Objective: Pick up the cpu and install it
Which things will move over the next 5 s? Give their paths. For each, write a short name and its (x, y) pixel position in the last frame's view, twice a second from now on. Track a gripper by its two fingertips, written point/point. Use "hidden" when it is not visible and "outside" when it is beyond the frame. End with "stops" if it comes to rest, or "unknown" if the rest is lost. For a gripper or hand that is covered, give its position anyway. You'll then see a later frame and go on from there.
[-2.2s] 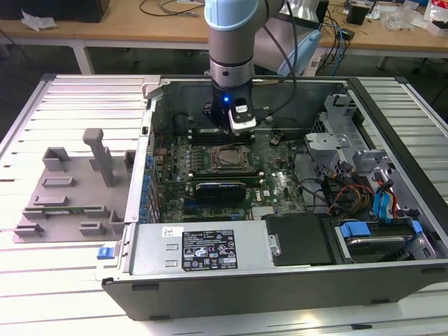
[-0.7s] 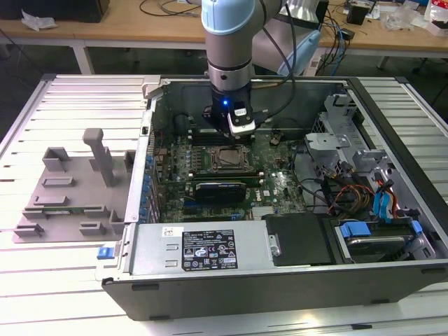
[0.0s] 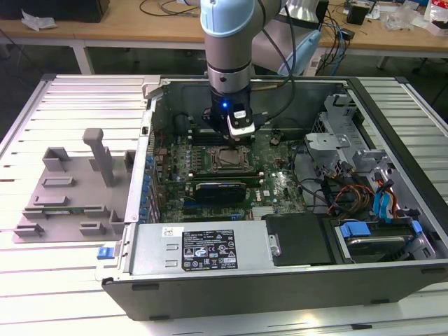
gripper: (234, 146)/(234, 146) (234, 147)/(234, 147) (235, 145)/(234, 145) (235, 141)/(235, 141) (236, 145)/(235, 145) (236, 151)/(235, 151) (235, 156)/(234, 156) stops

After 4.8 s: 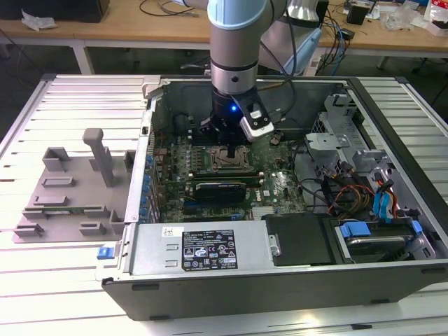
gripper: (232, 157)/(232, 157) (233, 154)/(232, 154) (233, 154)/(232, 154) (233, 154)/(232, 154) (233, 154)/(232, 154) (233, 151)/(233, 151) (233, 148)/(233, 148) (234, 154)/(233, 154) (235, 162)/(234, 162) (232, 163)/(232, 163) (230, 166)/(230, 166)

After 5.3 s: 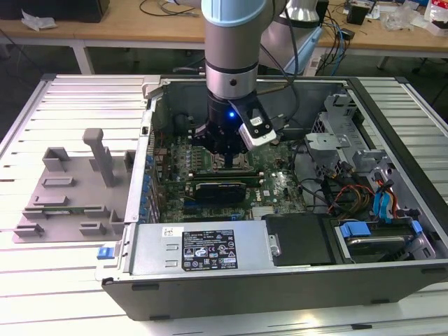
gripper: (230, 166)/(230, 166) (230, 168)/(230, 168) (228, 169)/(228, 169) (224, 170)/(224, 170) (224, 170)/(224, 170) (222, 170)/(222, 170) (222, 170)/(222, 171) (222, 171)/(222, 171) (222, 170)/(222, 170) (220, 169)/(220, 169) (217, 171)/(217, 171)

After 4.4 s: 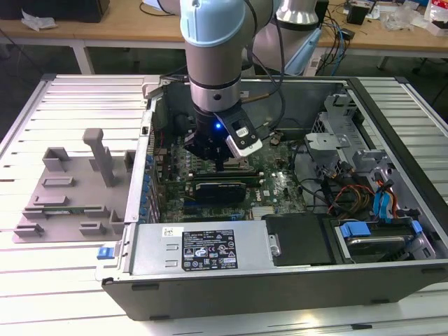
gripper: (221, 169)/(221, 169) (217, 171)/(217, 171) (216, 171)/(216, 171) (216, 171)/(216, 171) (216, 172)/(216, 172) (216, 172)/(215, 172) (216, 170)/(216, 170) (216, 170)/(216, 170) (214, 170)/(214, 170) stops

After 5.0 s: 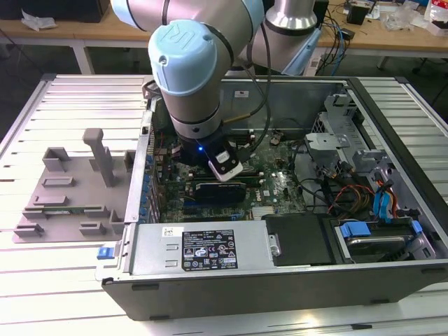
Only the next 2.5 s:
gripper: (211, 170)/(210, 170) (211, 167)/(211, 167) (212, 162)/(212, 162) (215, 161)/(214, 161) (229, 160)/(229, 160) (232, 157)/(231, 157)

